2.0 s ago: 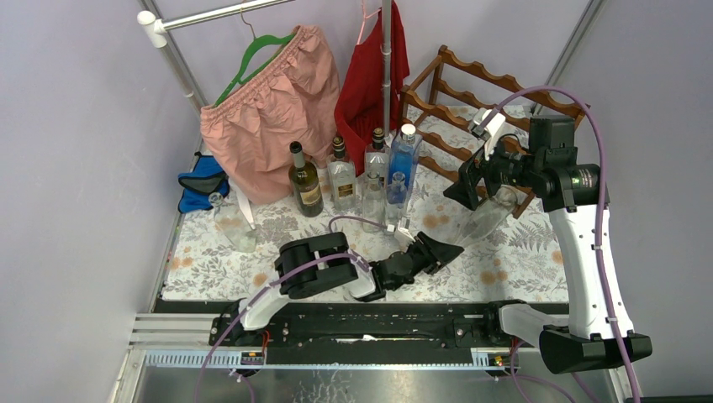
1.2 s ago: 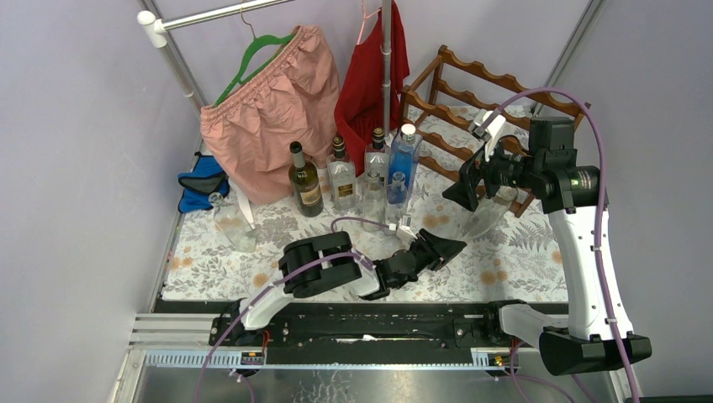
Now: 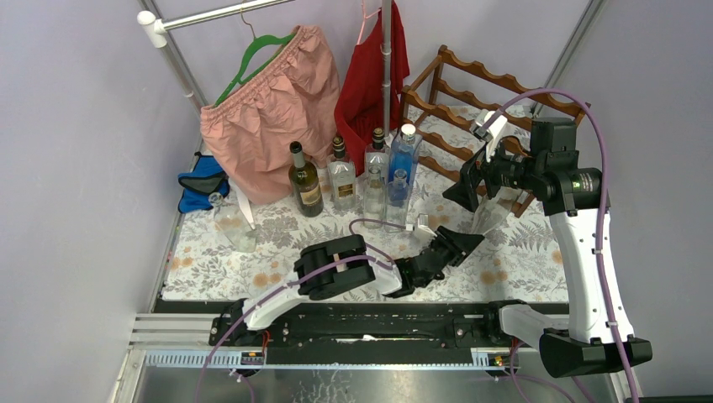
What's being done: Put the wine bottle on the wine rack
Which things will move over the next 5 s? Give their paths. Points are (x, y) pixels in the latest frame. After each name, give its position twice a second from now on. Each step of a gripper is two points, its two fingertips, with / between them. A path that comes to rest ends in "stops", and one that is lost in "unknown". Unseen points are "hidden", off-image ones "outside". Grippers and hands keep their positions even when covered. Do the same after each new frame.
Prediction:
clear glass wine bottle: (491, 213) (494, 210) (496, 208) (498, 206) (499, 203) (502, 200) (504, 198) (505, 196) (508, 193) (510, 190) (512, 186)
robot's left gripper: (476, 238)/(480, 233) (480, 232)/(484, 226) (484, 228)/(487, 222) (488, 222)/(492, 216) (490, 221)/(493, 215) (492, 218)/(495, 212) (487, 218)/(492, 205) (471, 227)/(479, 212) (441, 255)/(458, 250) (433, 227)/(461, 253) (478, 211)/(498, 241)
robot's right gripper: (444, 192)/(464, 166) (446, 193)/(465, 166) (448, 195)/(467, 167) (449, 196)/(469, 169) (449, 196)/(469, 169) (449, 196)/(469, 169) (449, 196)/(470, 169) (449, 196)/(469, 169) (452, 192)/(474, 167) (512, 147)/(549, 130) (527, 165)/(558, 149)

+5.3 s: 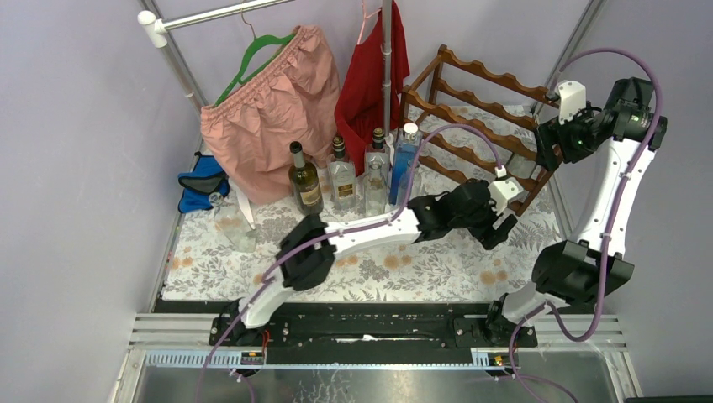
clear glass wine bottle: (514, 184) (514, 183) (514, 183) (513, 183) (513, 185) (510, 190) (510, 191) (510, 192) (509, 195) (505, 207) (502, 217)
wooden wine rack: (486, 131) (486, 131) (486, 131) (486, 133) (487, 139) (487, 144) (487, 144) (487, 144) (488, 145) (489, 151) (491, 158)
robot's left gripper: (488, 212)/(506, 235) (483, 204)/(503, 219) (479, 209)/(498, 220) (482, 203)/(502, 213) (471, 214)/(490, 223) (473, 220)/(491, 227) (475, 225)/(491, 233) (474, 214)/(493, 227) (466, 232)/(485, 244) (445, 247)/(462, 255) (446, 267)/(458, 267)
robot's right gripper: (537, 161)/(566, 146) (533, 158)/(559, 143) (530, 160)/(556, 145) (529, 165)/(541, 155) (524, 177)/(530, 170) (521, 183)/(528, 177) (521, 182)/(528, 177) (521, 182)/(528, 177) (520, 183)/(528, 177) (523, 193)/(531, 186) (521, 205)/(530, 198)

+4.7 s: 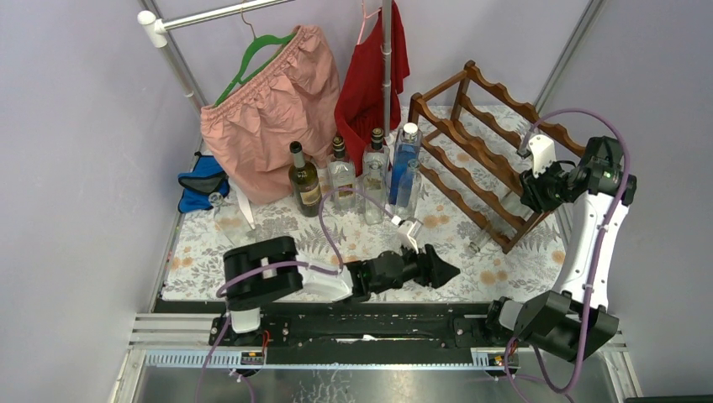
robot's left gripper: (445, 264)/(460, 270) (449, 268)/(459, 265) (465, 262)/(470, 254) (472, 254)/(475, 244) (476, 251)/(477, 239) (476, 251)/(477, 238) (475, 252)/(476, 240) (473, 254)/(476, 238) (470, 259)/(474, 244) (467, 255)/(468, 245) (465, 253)/(466, 246)
robot's right gripper: (523, 201)/(531, 194) (521, 207)/(529, 200) (520, 207)/(529, 200) (520, 207)/(528, 200) (519, 208)/(527, 201) (518, 208)/(527, 201) (518, 209)/(526, 202) (517, 210)/(525, 203) stops

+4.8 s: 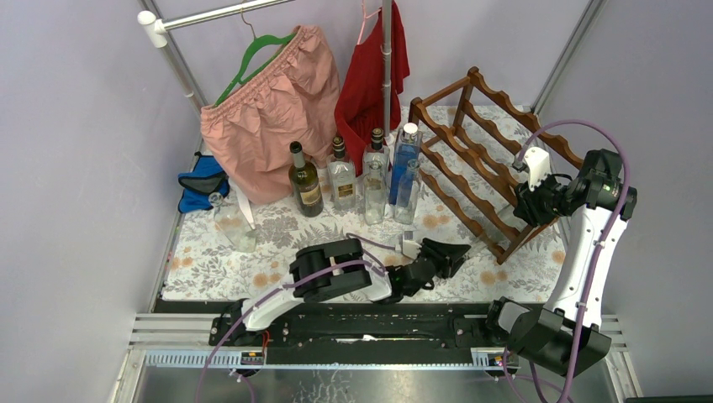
robot's left gripper: (465, 254)/(466, 245) (466, 251)/(466, 244) (470, 248)/(470, 242) (473, 251)/(473, 245) (464, 250)/(465, 245) (471, 247)/(472, 242) (476, 249)/(477, 245) (471, 249)/(472, 244) (473, 254)/(474, 247) (464, 260)/(467, 250) (449, 267)/(454, 259)
robot's right gripper: (515, 213)/(522, 206) (515, 213)/(522, 206) (514, 213)/(522, 206) (514, 213)/(522, 206) (514, 213)/(522, 206) (514, 213)/(522, 206) (514, 213)/(522, 206) (512, 216)/(523, 207) (500, 227)/(524, 205) (499, 198)/(526, 180) (509, 170)/(541, 165)

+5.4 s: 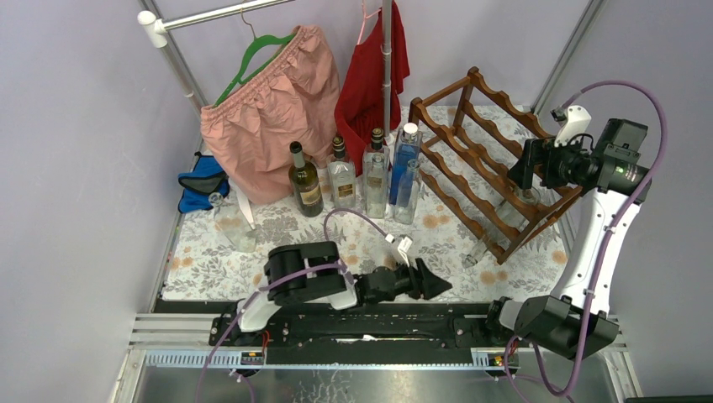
robot's left gripper: (438, 282)/(451, 284) (445, 264)/(465, 275) (469, 261)/(484, 268) (473, 259)/(485, 264) (467, 261)/(481, 266) (464, 253)/(480, 260) (461, 250)/(479, 260) (464, 248)/(480, 259) (465, 248)/(481, 259) (468, 247)/(483, 258) (472, 251)/(481, 256)

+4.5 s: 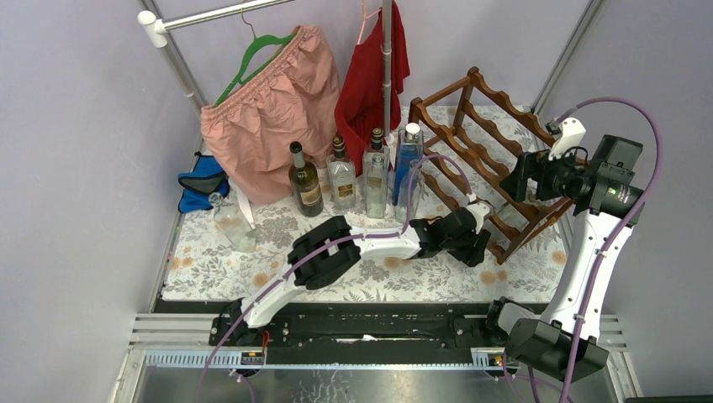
robot's left gripper: (468, 247)/(483, 258) (472, 251)/(481, 257) (474, 251)/(482, 254) (475, 250)/(482, 253) (479, 253)/(485, 254) (480, 253)/(486, 252) (481, 253)/(486, 251) (481, 252)/(485, 249) (481, 249)/(485, 246) stops

